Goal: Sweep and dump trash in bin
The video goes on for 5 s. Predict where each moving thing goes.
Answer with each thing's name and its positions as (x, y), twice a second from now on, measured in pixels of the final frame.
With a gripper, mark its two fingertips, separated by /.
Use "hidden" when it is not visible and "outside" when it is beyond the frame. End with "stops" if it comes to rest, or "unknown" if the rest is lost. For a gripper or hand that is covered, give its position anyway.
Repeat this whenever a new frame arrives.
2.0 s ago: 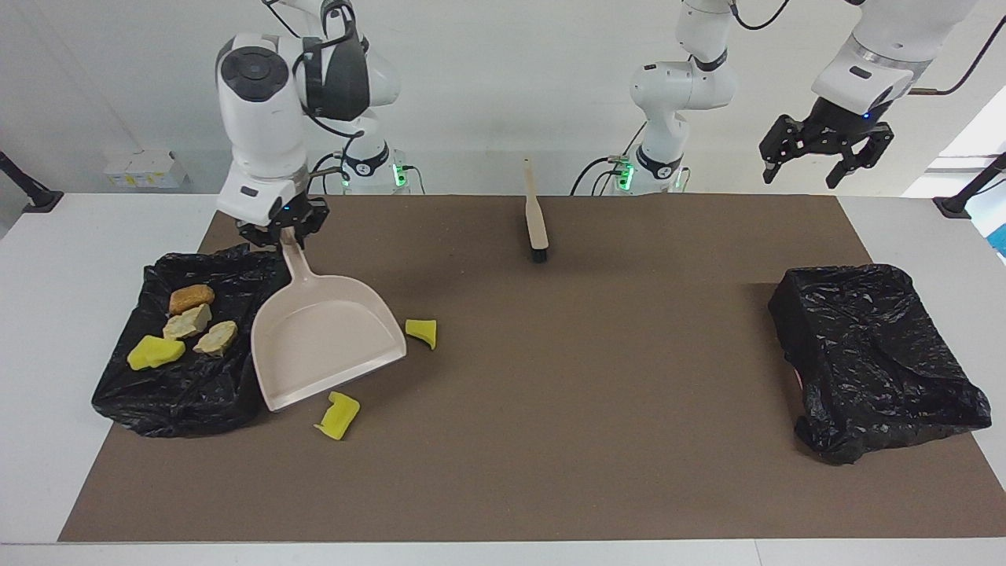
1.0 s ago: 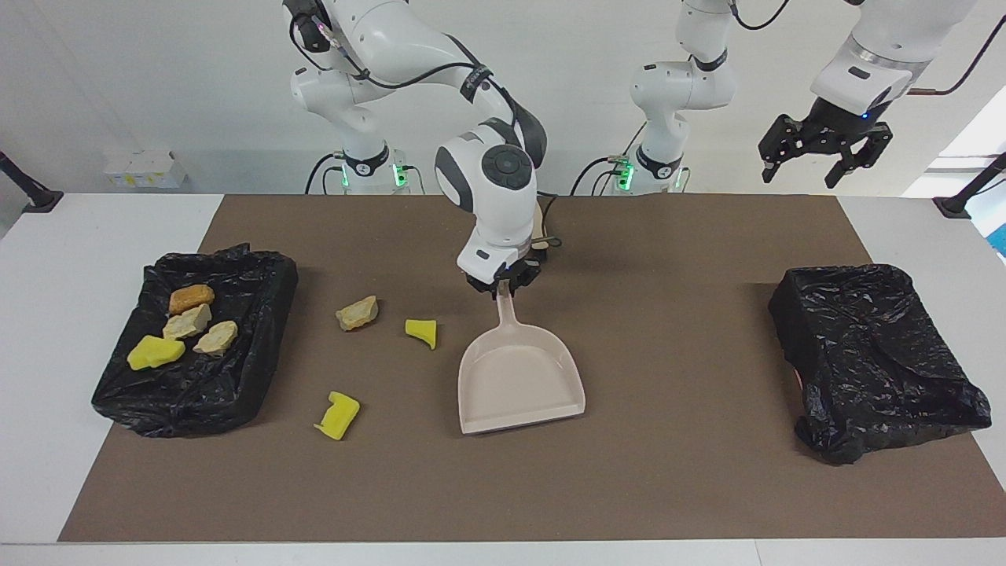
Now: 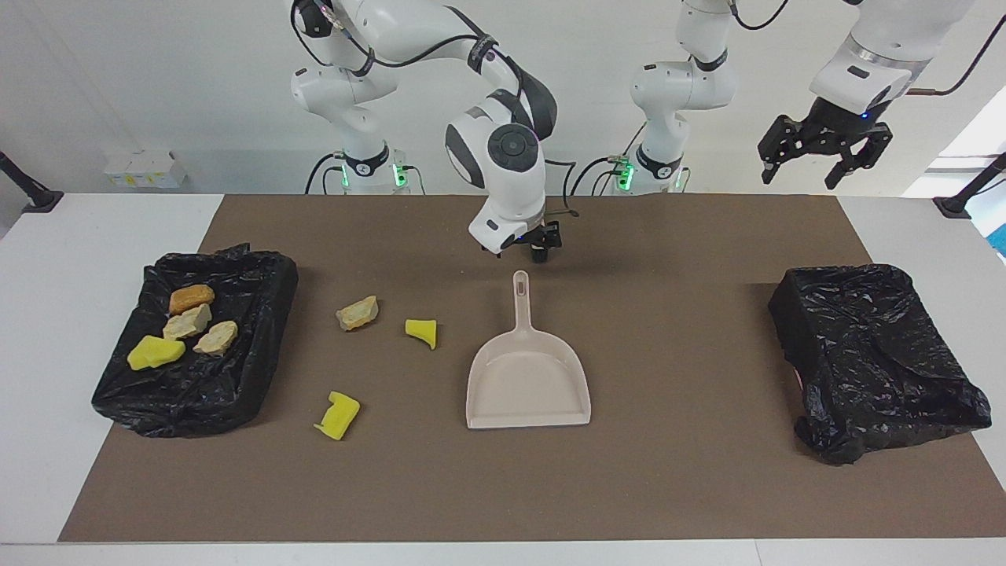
beige dustpan: (527, 373) (527, 373) (527, 373) (527, 373) (527, 373) (527, 373) (526, 374) (532, 374) (529, 366) (523, 355) (518, 344)
beige hand brush: (534, 215) (534, 215) (534, 215) (534, 215) (534, 215) (518, 211) (489, 209) (460, 213) (415, 242) (357, 290) (315, 339)
robot's left gripper: (770, 179)/(829, 183) (725, 213)/(784, 218) (626, 260)/(679, 264) (539, 296)/(586, 299) (518, 303)/(562, 307) (495, 308)/(537, 310) (507, 308)/(536, 309) (526, 312)/(541, 312) (553, 299)/(566, 304) (571, 298)/(581, 307) (570, 295)/(578, 305)
robot's right gripper: (501, 255)/(543, 254) (514, 215)/(554, 213) (502, 182)/(538, 181) (509, 176)/(543, 176) (516, 180)/(539, 179) (520, 186)/(530, 186) (495, 177)/(505, 178) (464, 169)/(474, 170) (416, 196)/(427, 196) (359, 243)/(371, 243) (307, 290)/(320, 290)

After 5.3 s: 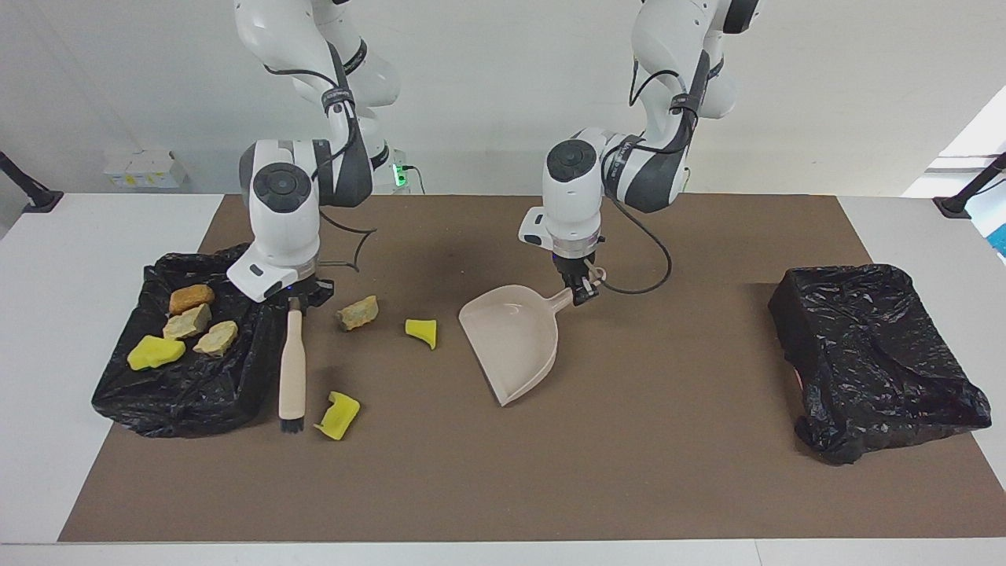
beige dustpan: (516, 338) (516, 329) (519, 324) (520, 321) (520, 321) (519, 319) (517, 315) stops
beige hand brush: (292, 366) (311, 397) (380, 389) (452, 350) (423, 313) (336, 295) (312, 294) (342, 300) (406, 308) (464, 294) (473, 281)
large yellow sponge piece: (336, 415) (348, 411) (401, 391) (485, 352) (534, 327) stops
small yellow sponge piece: (421, 332) (421, 332) (421, 332) (421, 332) (421, 332) (421, 332) (421, 332) (421, 332) (443, 335) (493, 321) (508, 313)
tan bread piece: (357, 313) (357, 313) (357, 313) (357, 313) (357, 313) (357, 313) (357, 313) (370, 314) (424, 312) (482, 296) (501, 287)
robot's right gripper: (289, 313)/(303, 313) (290, 348)/(304, 347) (360, 341)/(373, 339) (437, 305)/(448, 300) (399, 256)/(411, 254) (327, 238)/(340, 238) (312, 240)/(324, 241) (347, 255)/(358, 255) (408, 266)/(419, 266) (459, 251)/(469, 249) (461, 240)/(471, 237)

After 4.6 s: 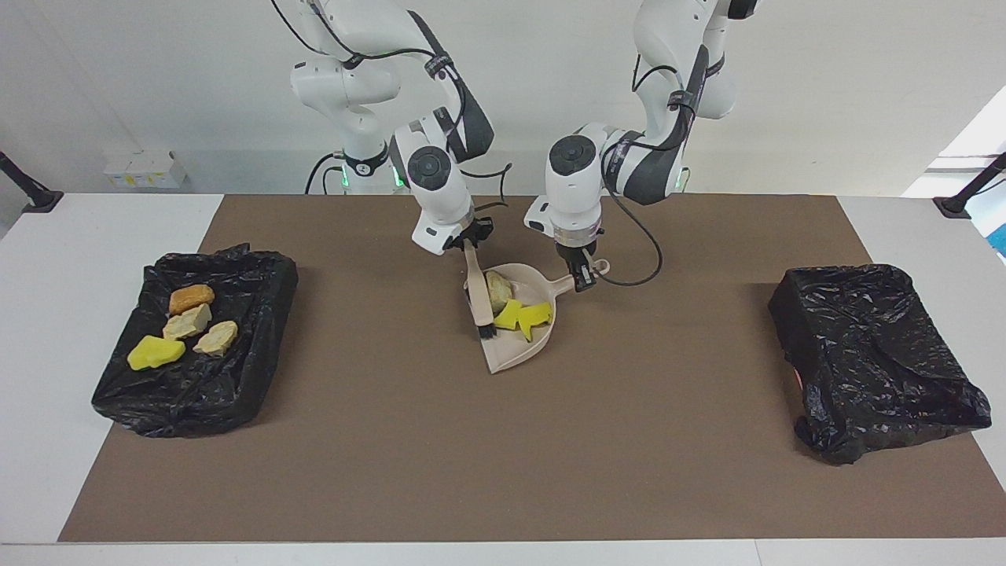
beige dustpan: (517, 313) (523, 310) (540, 311) (601, 318) (675, 320) (786, 304) (871, 297) (922, 302) (956, 303) (974, 298) (960, 287)
beige hand brush: (478, 289) (472, 278) (424, 278) (456, 262) (487, 247) (515, 244) (527, 248) stops
large yellow sponge piece: (534, 319) (534, 319) (548, 327) (611, 334) (691, 334) (805, 316) (892, 308) (933, 311) (952, 313) (948, 316) (894, 329)
small yellow sponge piece: (508, 316) (508, 311) (522, 311) (582, 317) (657, 318) (765, 303) (848, 297) (888, 304) (893, 320) (888, 326) (883, 327)
tan bread piece: (497, 291) (503, 286) (520, 286) (578, 290) (649, 290) (751, 276) (831, 272) (867, 282) (853, 303) (839, 313) (839, 313)
robot's left gripper: (575, 280)/(580, 290) (580, 284)/(584, 296) (603, 296)/(605, 308) (657, 309)/(660, 322) (751, 294)/(757, 307) (864, 274)/(875, 286) (974, 261)/(987, 273) outside outside outside outside
robot's right gripper: (464, 248)/(474, 246) (454, 237)/(464, 233) (409, 231)/(420, 229) (438, 217)/(449, 215) (478, 202)/(489, 201) (503, 202)/(514, 201) (512, 212)/(528, 211) (489, 205)/(527, 205) (463, 208)/(506, 202) (402, 214)/(452, 209) (322, 220)/(378, 215)

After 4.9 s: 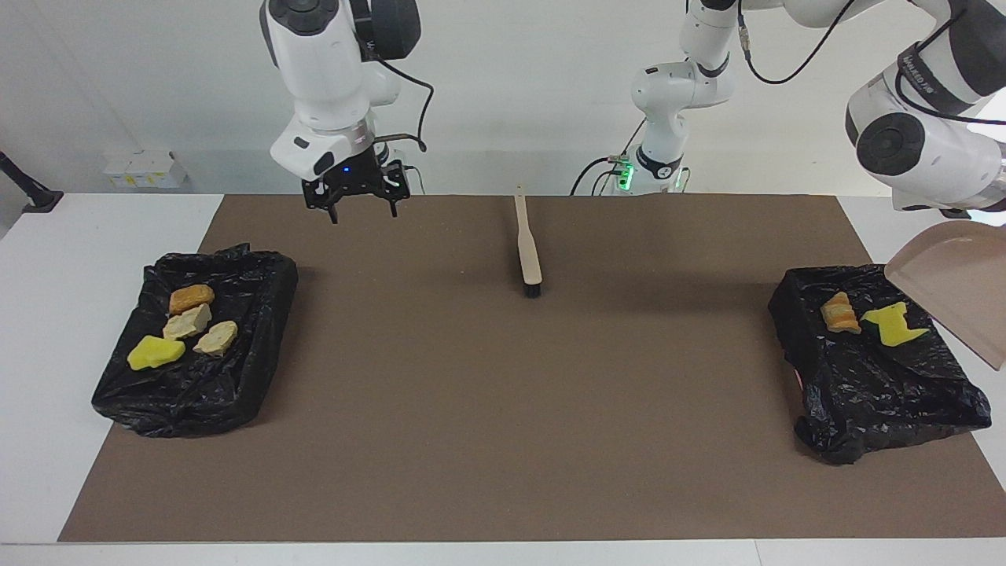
beige dustpan: (965, 286) (933, 289) (810, 314) (710, 332) (627, 362) (558, 389) (538, 395) (544, 395) stops
large yellow sponge piece: (894, 324) (892, 355) stops
robot's left gripper: outside outside (865, 242)/(881, 252) (746, 258)/(763, 266) (620, 295)/(637, 298) (553, 312)/(568, 314) (533, 325)/(548, 327) (534, 325)/(552, 325) (526, 321)/(569, 320) (585, 307)/(634, 308) (676, 255)/(730, 262)
robot's right gripper: (338, 219)/(393, 213) (276, 221)/(333, 220) (259, 217)/(316, 216) (260, 217)/(317, 216) (250, 217)/(307, 217) (237, 220)/(295, 221) (221, 221)/(279, 223) stops

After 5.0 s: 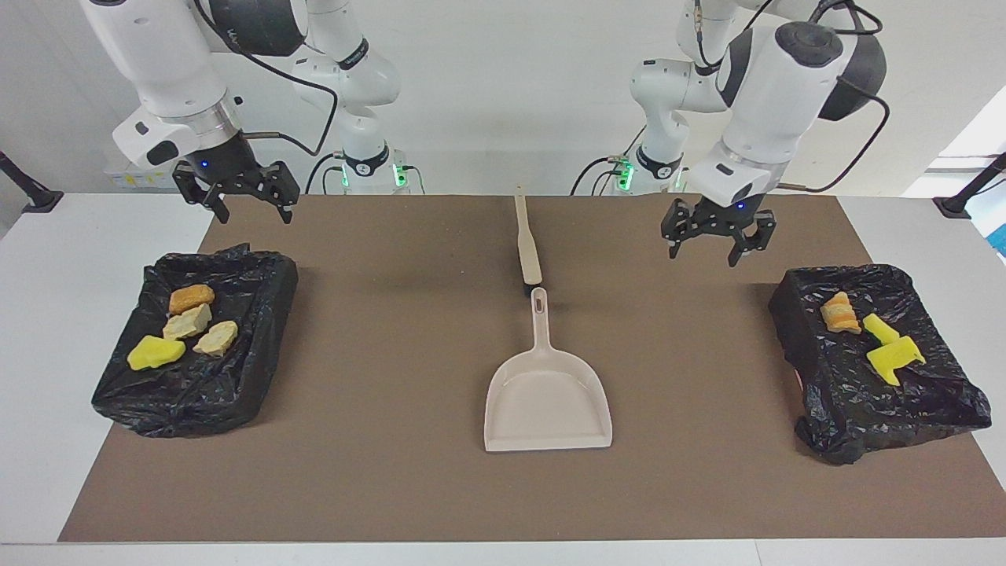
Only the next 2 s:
robot's left gripper: (674, 257)/(728, 264) (753, 209)/(813, 216) (770, 190)/(830, 197) (769, 189)/(829, 195) unknown

